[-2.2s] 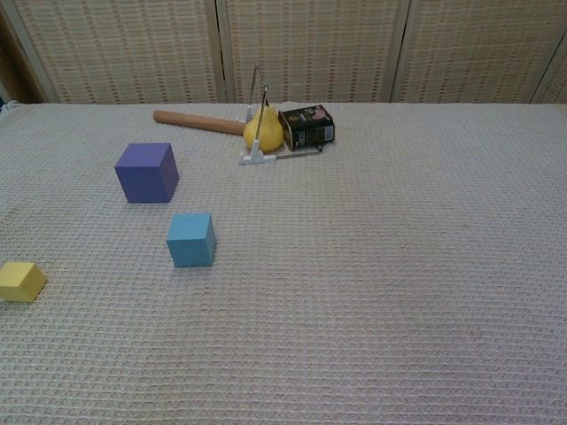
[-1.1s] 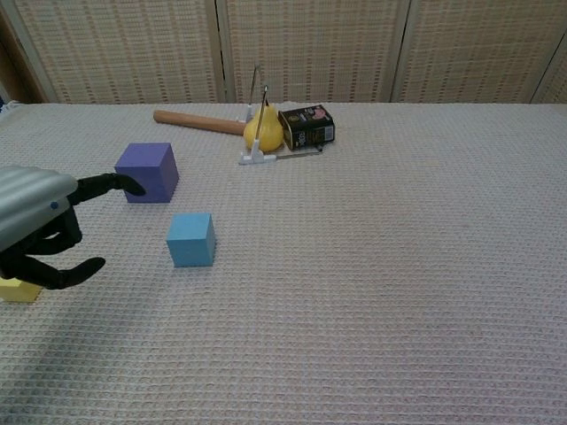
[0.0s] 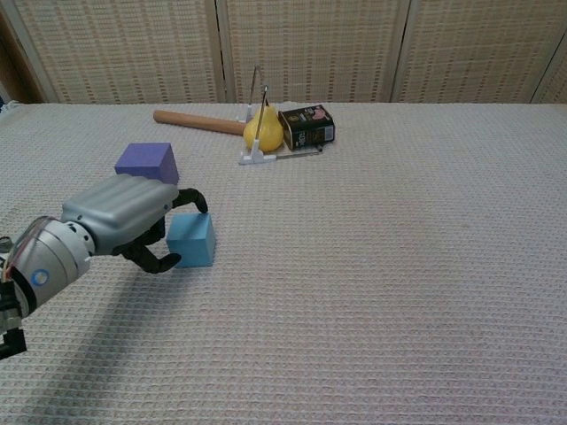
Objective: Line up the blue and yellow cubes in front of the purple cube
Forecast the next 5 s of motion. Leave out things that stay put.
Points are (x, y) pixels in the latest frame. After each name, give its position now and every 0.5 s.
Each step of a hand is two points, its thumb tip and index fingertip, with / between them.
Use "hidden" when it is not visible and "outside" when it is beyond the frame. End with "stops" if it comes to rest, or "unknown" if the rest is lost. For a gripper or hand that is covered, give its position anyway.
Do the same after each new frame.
blue cube: (191, 239) (185, 232) (163, 218) (135, 203) (133, 205) (135, 205) (135, 205) (135, 205) (135, 203) stops
robot hand: (179, 257)/(205, 212) (173, 248)/(196, 205) (151, 230)/(172, 191) (123, 215)/(145, 179) (122, 216)/(144, 181) (123, 217)/(147, 179) (117, 224)/(144, 181) (105, 249)/(134, 226) (105, 231)/(134, 221) (109, 231)/(136, 214) (97, 249)/(127, 217)

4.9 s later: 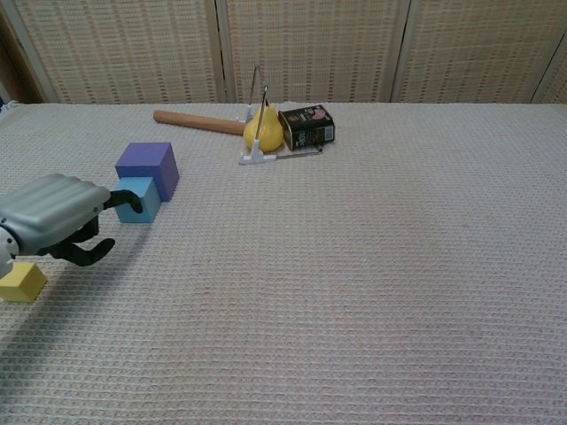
yellow cube: (20, 282) (20, 282) (20, 282) (31, 274) (50, 262) (111, 239) (132, 232) stops
robot hand: (112, 241)/(140, 212) (40, 280)/(78, 236) (18, 295)/(54, 254) (23, 288)/(52, 252) (39, 274)/(62, 243) (101, 251)/(119, 222) (124, 242)/(140, 216) (126, 240)/(142, 214) (123, 240)/(143, 214) (113, 245)/(137, 215) (119, 248)/(151, 231)

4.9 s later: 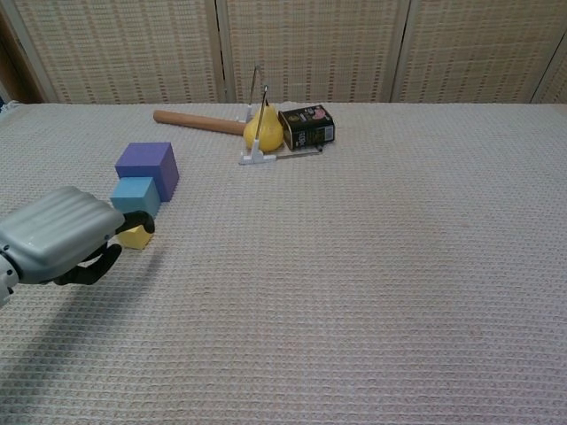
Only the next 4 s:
yellow cube: (134, 230) (134, 230) (128, 229) (124, 228) (123, 228) (123, 224) stops
robot hand: (119, 248)/(151, 231) (121, 251)/(155, 233) (111, 253)/(145, 232) (113, 252)/(147, 230) (93, 256)/(129, 235) (85, 258)/(120, 236) (87, 254)/(119, 235) (88, 264)/(122, 236) outside

